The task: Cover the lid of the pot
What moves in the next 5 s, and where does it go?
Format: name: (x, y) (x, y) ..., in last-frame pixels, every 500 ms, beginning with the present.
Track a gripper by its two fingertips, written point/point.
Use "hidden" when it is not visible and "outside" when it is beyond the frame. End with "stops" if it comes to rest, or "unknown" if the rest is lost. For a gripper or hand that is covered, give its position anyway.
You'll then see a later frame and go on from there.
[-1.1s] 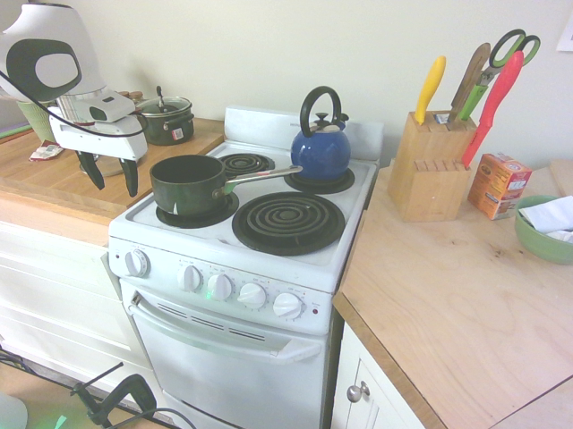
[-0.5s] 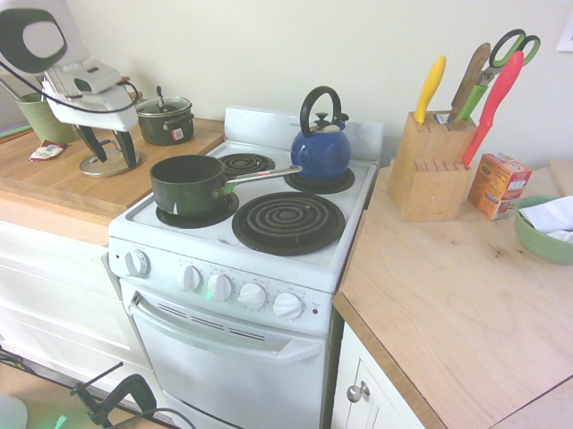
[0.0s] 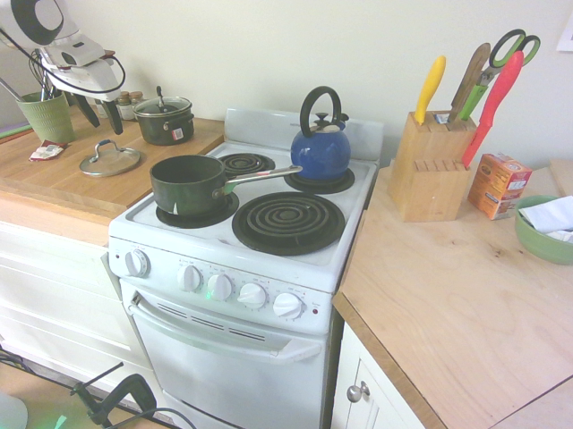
glass pot lid: (110, 160) (110, 160) (110, 160) (110, 160) (113, 158) (121, 155) (129, 151) (140, 127) (159, 134) (180, 158) (188, 164)
gripper: (118, 131)/(97, 125) (115, 138)/(100, 132) (117, 153)/(103, 147) (113, 154)/(101, 149) (109, 154)/(102, 151) (108, 153)/(106, 152) (125, 149)/(125, 149) (132, 111)/(132, 111) (161, 116)/(161, 116) (178, 142)/(178, 142) (189, 151)/(189, 151)

